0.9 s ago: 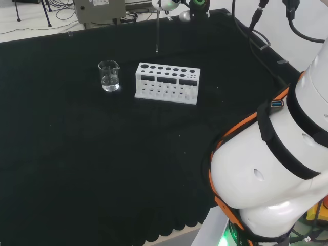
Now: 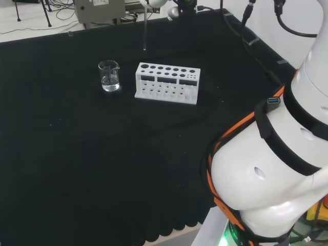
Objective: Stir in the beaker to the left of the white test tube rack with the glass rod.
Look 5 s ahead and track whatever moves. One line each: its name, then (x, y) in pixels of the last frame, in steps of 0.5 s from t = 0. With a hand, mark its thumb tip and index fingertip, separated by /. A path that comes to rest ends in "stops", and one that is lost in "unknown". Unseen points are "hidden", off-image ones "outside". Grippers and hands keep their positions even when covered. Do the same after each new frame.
glass rod: (146, 22) (136, 21) (126, 20) (116, 17) (104, 10) (99, 20) (102, 25) (106, 31) (108, 39) (107, 46) (106, 54)
five-fingered robot hand: (149, 3)/(144, 2) (139, 2)/(134, 1) (128, 1)/(124, 0) (118, 0)/(113, 0) (106, 0)/(101, 0) (101, 0)/(96, 0) (104, 5)/(99, 4) (108, 10)/(102, 8) (109, 16)/(103, 15) (108, 25)/(103, 24) (107, 34)/(102, 32)

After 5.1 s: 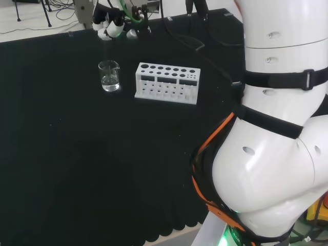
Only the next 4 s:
glass rod: (106, 56) (106, 50) (114, 52) (112, 55) (107, 53) (112, 50) (115, 58) (110, 58) (106, 54)
five-fingered robot hand: (107, 35)/(101, 34) (107, 29)/(101, 28) (115, 31)/(110, 30) (114, 34)/(109, 33) (109, 31)/(104, 30) (113, 29)/(108, 27) (119, 37)/(114, 35) (112, 37)/(107, 36) (107, 33)/(102, 31)

